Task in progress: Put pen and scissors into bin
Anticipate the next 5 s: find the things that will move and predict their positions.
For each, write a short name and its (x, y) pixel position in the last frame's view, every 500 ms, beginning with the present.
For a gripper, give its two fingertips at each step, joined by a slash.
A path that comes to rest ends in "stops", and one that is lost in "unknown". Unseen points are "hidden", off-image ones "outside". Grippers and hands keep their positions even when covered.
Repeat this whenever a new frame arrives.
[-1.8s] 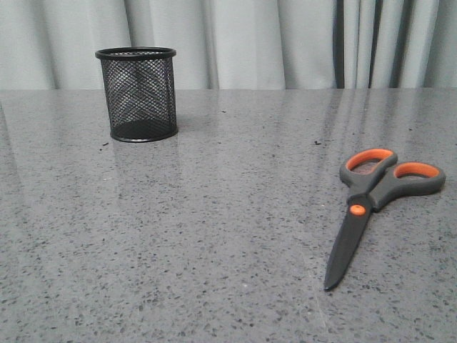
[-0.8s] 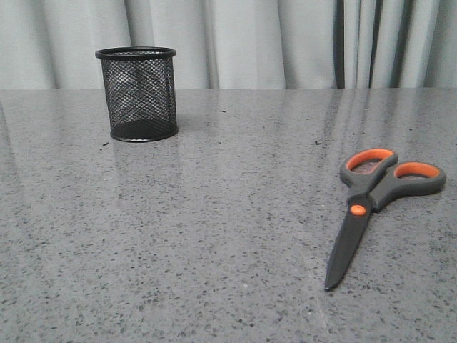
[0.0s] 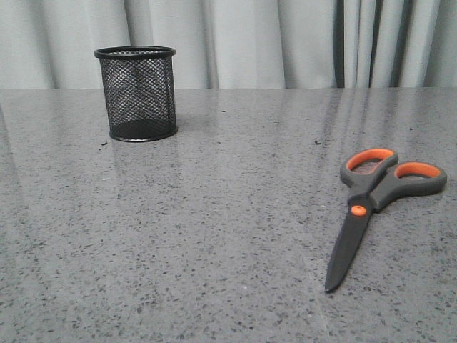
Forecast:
pink pen: hidden hidden hidden hidden (1, 143) hidden hidden (139, 57) (142, 80) (148, 79) (148, 79)
robot's left gripper: outside outside (13, 124)/(51, 110) (1, 159)/(41, 147) (50, 144)/(58, 142) outside (188, 5)/(193, 2) (188, 18)/(207, 10) outside outside outside
robot's right gripper: outside outside outside outside outside outside outside outside outside outside (375, 127)/(451, 144)

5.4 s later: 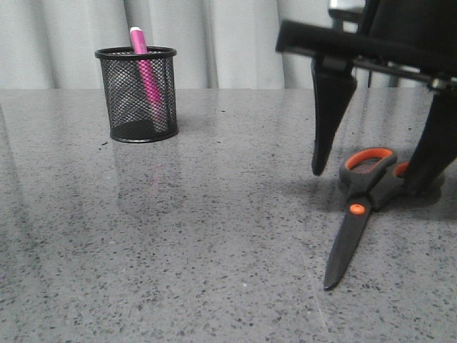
pink pen: (148, 79) (148, 79) (148, 79) (148, 79) (148, 79) (161, 79) (161, 75) stops
grey and orange scissors: (377, 199) (380, 200) (350, 152) (253, 57) (142, 7) (144, 50) (154, 51) (161, 51) stops
black mesh cup: (139, 94) (139, 94) (139, 94) (139, 94) (139, 94) (158, 89) stops
robot's right gripper: (324, 166)/(396, 185) (325, 197)/(395, 211) (361, 200)/(385, 202) outside outside (142, 41)/(155, 43) (128, 5)/(167, 13) outside outside stops

